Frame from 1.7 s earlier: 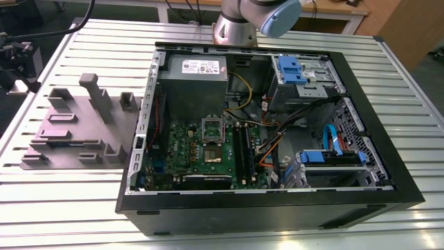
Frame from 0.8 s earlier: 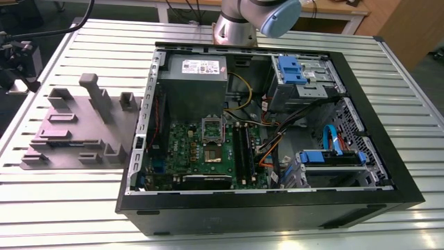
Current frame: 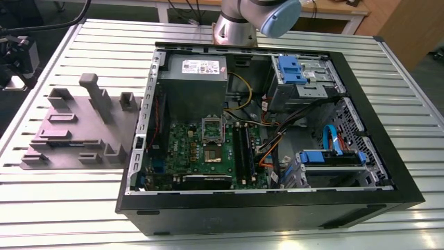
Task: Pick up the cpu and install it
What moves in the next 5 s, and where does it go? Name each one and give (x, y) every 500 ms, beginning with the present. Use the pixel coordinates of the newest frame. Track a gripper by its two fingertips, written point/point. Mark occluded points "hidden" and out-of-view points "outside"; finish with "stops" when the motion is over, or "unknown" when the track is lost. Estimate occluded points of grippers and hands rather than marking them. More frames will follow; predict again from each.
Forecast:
silver square CPU: (15, 84) (15, 84) (14, 83) (14, 82) (13, 81) (12, 80) (11, 79) (10, 78) (9, 77) stops
gripper: (37, 92)/(16, 91) (37, 92)/(16, 91) (37, 92)/(16, 91) (37, 91)/(15, 90) (36, 90)/(15, 89) (35, 89)/(13, 88) (34, 88)/(12, 87) (33, 87)/(11, 86) (33, 86)/(11, 86) stops

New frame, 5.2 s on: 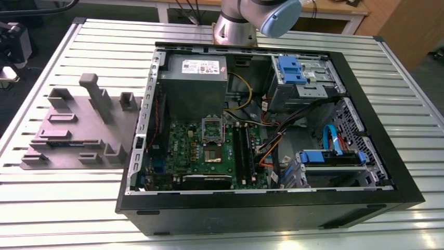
silver square CPU: (7, 74) (4, 71) (2, 67) (1, 63) (0, 60) hidden hidden hidden (0, 54) stops
gripper: (30, 83)/(8, 82) (27, 80)/(5, 80) (24, 76)/(2, 76) (21, 72)/outside (17, 68)/outside (14, 65)/outside (15, 65)/outside (17, 65)/outside stops

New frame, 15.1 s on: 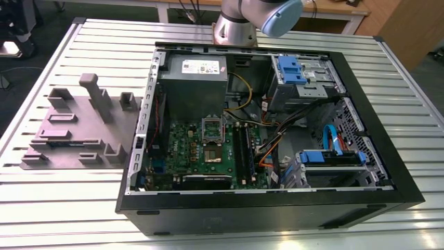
silver square CPU: (8, 49) (10, 49) (11, 49) (12, 49) (13, 49) (14, 49) (15, 49) (16, 49) stops
gripper: (33, 60)/(8, 59) (34, 60)/(9, 59) (35, 60)/(10, 59) (36, 60)/(11, 59) (37, 60)/(13, 59) (38, 60)/(13, 59) (39, 60)/(14, 59) stops

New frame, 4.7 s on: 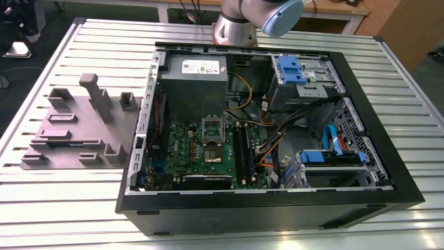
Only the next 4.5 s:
silver square CPU: (18, 49) (20, 50) (22, 50) (24, 50) (26, 50) (29, 50) stops
gripper: (41, 60)/(17, 59) (43, 60)/(19, 59) (45, 60)/(21, 59) (47, 60)/(23, 59) (50, 60)/(25, 59) (51, 60)/(27, 59) stops

